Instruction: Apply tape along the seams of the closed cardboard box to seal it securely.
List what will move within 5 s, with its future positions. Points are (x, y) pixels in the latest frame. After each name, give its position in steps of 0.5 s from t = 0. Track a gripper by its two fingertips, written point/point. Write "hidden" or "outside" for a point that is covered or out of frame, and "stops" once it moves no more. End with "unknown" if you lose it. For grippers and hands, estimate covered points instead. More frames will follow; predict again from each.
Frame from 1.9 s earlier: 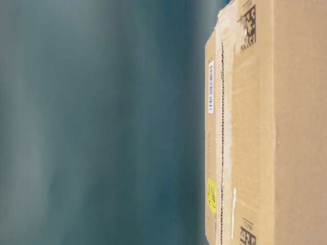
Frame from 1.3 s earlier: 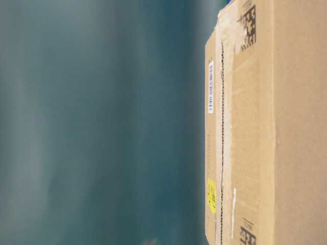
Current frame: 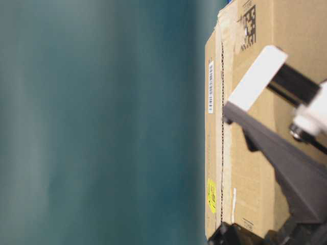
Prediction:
strip of brown tape: hidden hidden (319, 12) (267, 58) (212, 113) (212, 131) (219, 133) (219, 133) (220, 136) (221, 139) (224, 142)
left gripper: outside outside (312, 2)/(319, 27) (216, 79)/(214, 112) (182, 127)/(185, 148) (190, 146)/(195, 159) (205, 155)/(211, 162) (206, 156)/(212, 163) (212, 159)/(217, 165) (217, 163)/(222, 168) (219, 163)/(224, 167)
right gripper: outside outside outside outside outside outside outside outside outside (215, 142)/(207, 141) (222, 145)/(216, 145)

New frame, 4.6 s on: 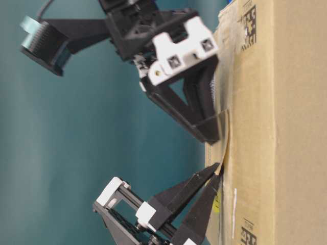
strip of brown tape: (221, 140) (224, 142) (226, 143) (226, 145) (224, 150) (224, 151) (225, 152) stops
left gripper: (218, 163)/(223, 168) (220, 163)/(224, 167) (219, 161)/(225, 168) (192, 141)/(224, 175) (198, 149)/(227, 180) (199, 151)/(227, 183) (200, 155)/(227, 187) (183, 163)/(213, 192) (152, 166)/(177, 182) (172, 155)/(183, 161) (214, 146)/(221, 151)
right gripper: (215, 142)/(207, 141) (224, 146)/(218, 146) (227, 147)/(222, 148) (227, 147)/(222, 149) (226, 147)/(222, 149) (227, 147)/(222, 148) (227, 146)/(222, 148) (212, 137)/(207, 138) (179, 128)/(175, 128) (180, 145)/(176, 146) (208, 161)/(205, 160)

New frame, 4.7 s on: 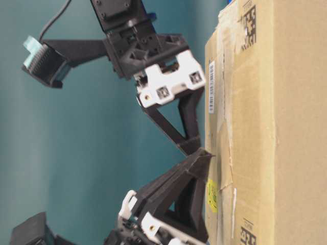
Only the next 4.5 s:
strip of brown tape: (224, 155) (227, 155) (225, 155) (225, 155) (225, 155) (228, 155) (231, 155) (228, 155) stops
left gripper: (202, 149)/(213, 156) (222, 144)/(227, 148) (219, 163)/(225, 166) (218, 157)/(225, 162) (217, 152)/(226, 158) (226, 150)/(232, 156) (229, 159)/(237, 164) (222, 200)/(231, 205) outside outside
right gripper: (197, 158)/(193, 158) (216, 163)/(212, 162) (222, 149)/(218, 150) (220, 158)/(216, 158) (217, 166)/(213, 166) (221, 169)/(217, 168) (231, 164)/(226, 164) (218, 115)/(214, 115) (133, 62)/(129, 62) outside

